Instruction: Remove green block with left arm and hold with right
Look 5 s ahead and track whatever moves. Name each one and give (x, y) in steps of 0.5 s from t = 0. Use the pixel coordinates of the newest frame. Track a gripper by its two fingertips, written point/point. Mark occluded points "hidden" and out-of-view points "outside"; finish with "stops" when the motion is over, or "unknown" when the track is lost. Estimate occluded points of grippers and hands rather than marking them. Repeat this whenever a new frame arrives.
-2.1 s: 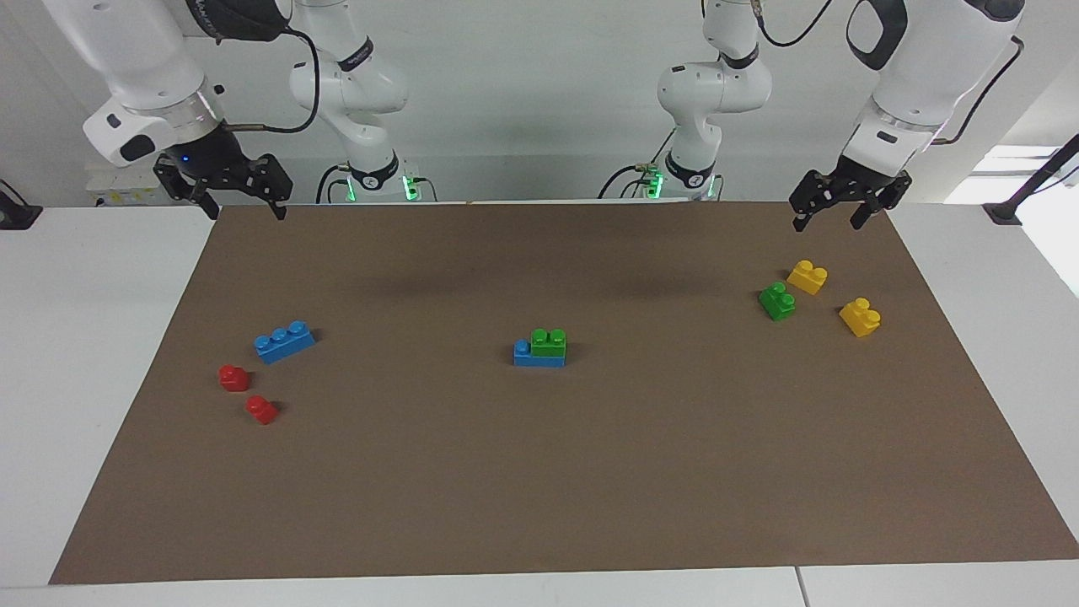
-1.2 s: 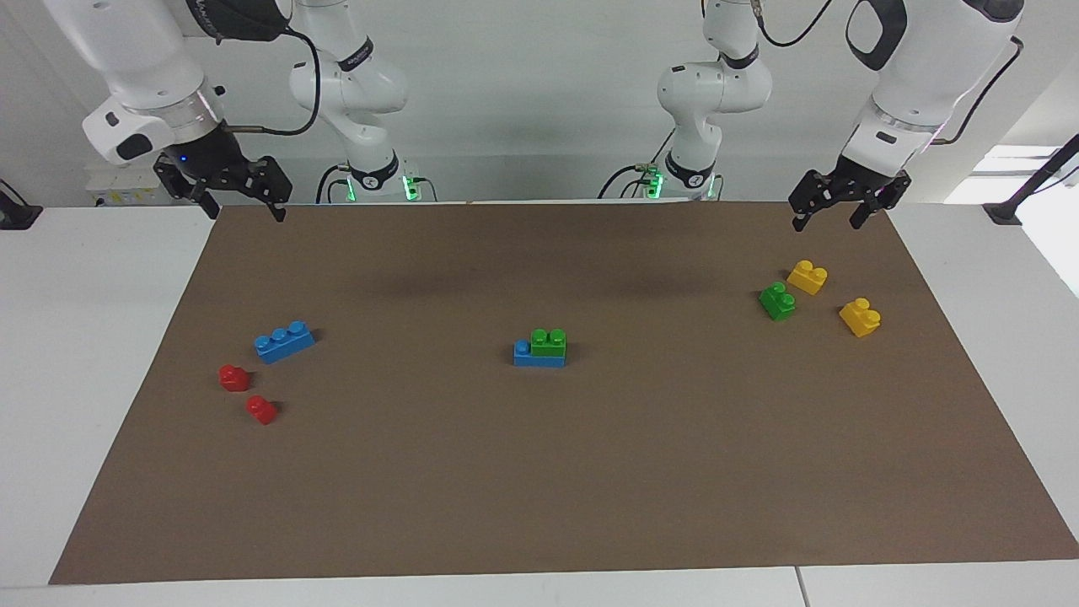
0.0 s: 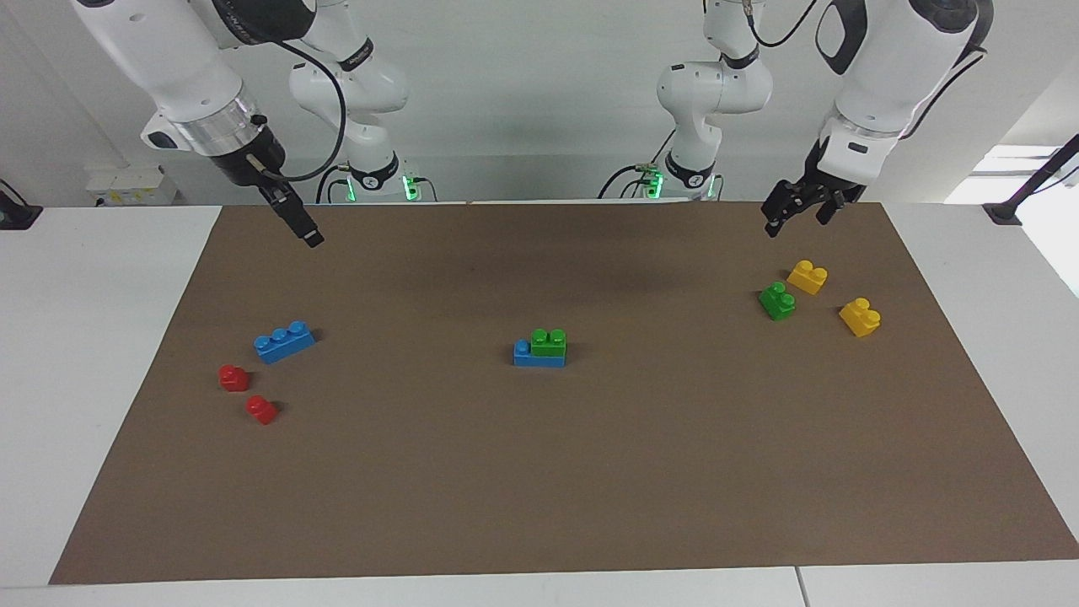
robot's left gripper: (743, 231)/(786, 215) (703, 235)/(734, 209) (675, 242)/(681, 208) (634, 246)/(631, 210) (608, 279)/(602, 241) (587, 305)/(579, 267) (574, 324)/(566, 286) (567, 350)/(557, 311) (564, 355)/(554, 316) stops
robot's right gripper: (319, 220)/(332, 254) (389, 239)/(395, 278) (420, 275)/(423, 316) (445, 291)/(447, 332) (473, 306)/(474, 345) (489, 318)/(489, 356) (508, 328)/(508, 368) (521, 335)/(520, 374) (524, 339)/(524, 377) (523, 347)/(521, 383) (524, 351)/(522, 381)

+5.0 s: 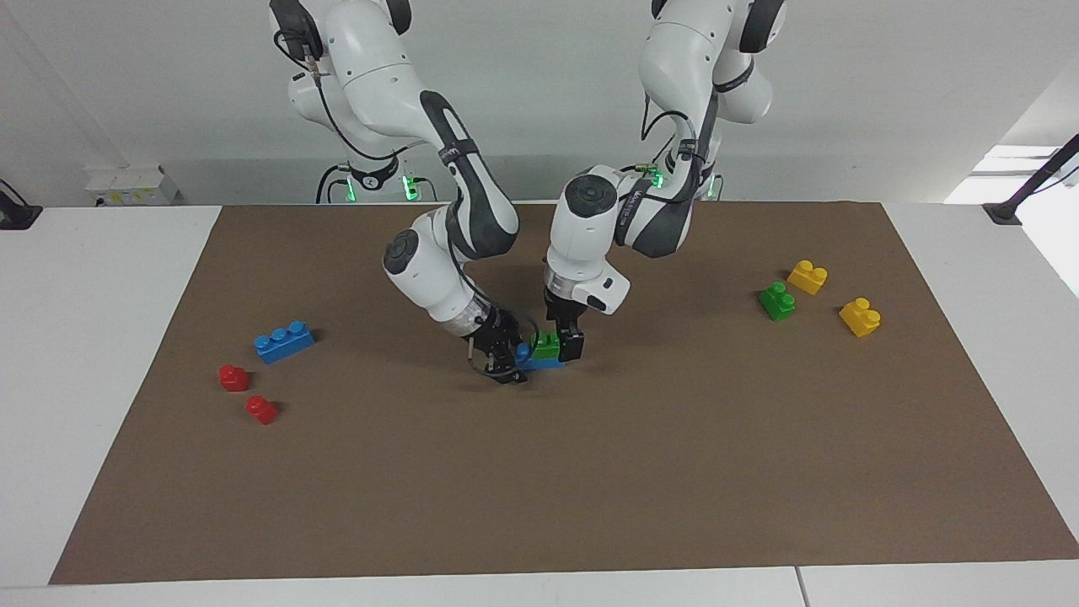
green block: (548, 346) (548, 350) (548, 352) (546, 351) (550, 344) (582, 335) (625, 327) (677, 332) (732, 337) (769, 346) (791, 355)
long blue block: (539, 356) (539, 360) (539, 364) (541, 364) (544, 363) (535, 368) (518, 374) (438, 372) (358, 368) (327, 370) (316, 376)
robot's left gripper: (564, 361)/(552, 322) (565, 363)/(552, 325) (565, 367)/(552, 330) (560, 363)/(555, 348) (563, 356)/(559, 341) (589, 329)/(584, 315) (636, 339)/(633, 324) (697, 348)/(696, 332) (751, 350)/(752, 335) (781, 358)/(784, 344) (801, 369)/(806, 357)
robot's right gripper: (525, 352)/(523, 380) (530, 357)/(529, 373) (530, 360)/(529, 374) (532, 360)/(531, 374) (534, 359)/(534, 373) (537, 359)/(536, 373) (512, 372)/(511, 387) (421, 374)/(420, 390) (343, 366)/(341, 382) (316, 370)/(315, 386) (308, 376)/(308, 391)

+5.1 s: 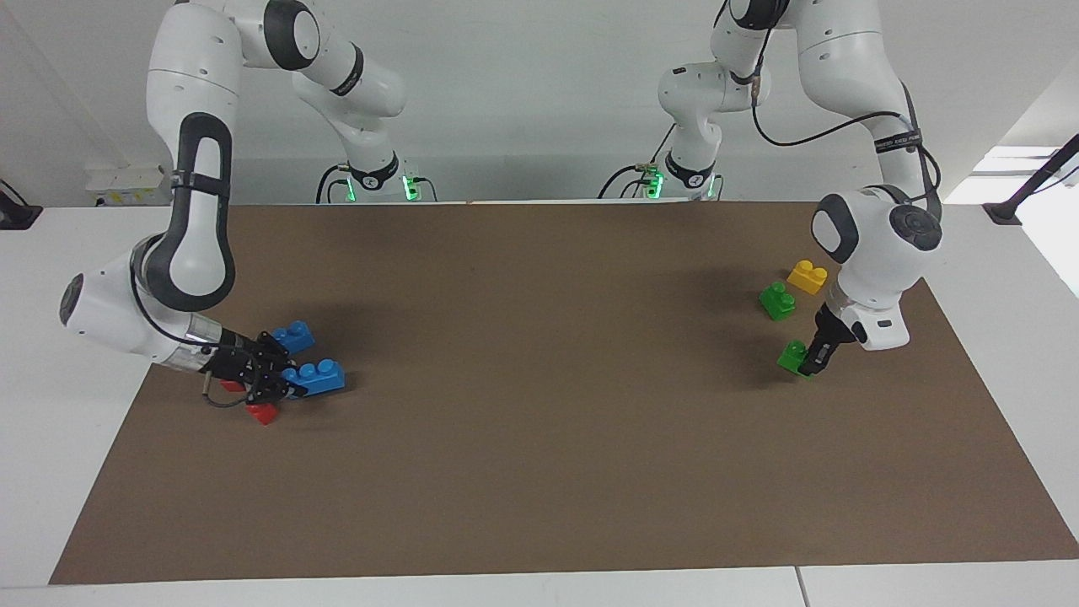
green block: (796, 357) (801, 368) (807, 369) (810, 375) stops
robot's left gripper: (805, 372)/(810, 360) (810, 383)/(816, 371) (821, 387)/(826, 376) (821, 392)/(829, 382) (810, 396)/(821, 383) (814, 402)/(837, 376) (821, 376)/(849, 352) (824, 343)/(865, 326) (818, 299)/(869, 293) (818, 261)/(872, 256) (816, 242)/(870, 239)
robot's right gripper: (306, 377)/(306, 392) (305, 382)/(305, 397) (309, 384)/(308, 399) (308, 385)/(307, 402) (299, 371)/(295, 411) (292, 354)/(290, 394) (281, 322)/(300, 352) (269, 258)/(313, 272) (247, 221)/(304, 223) (239, 217)/(298, 218) (230, 217)/(290, 218)

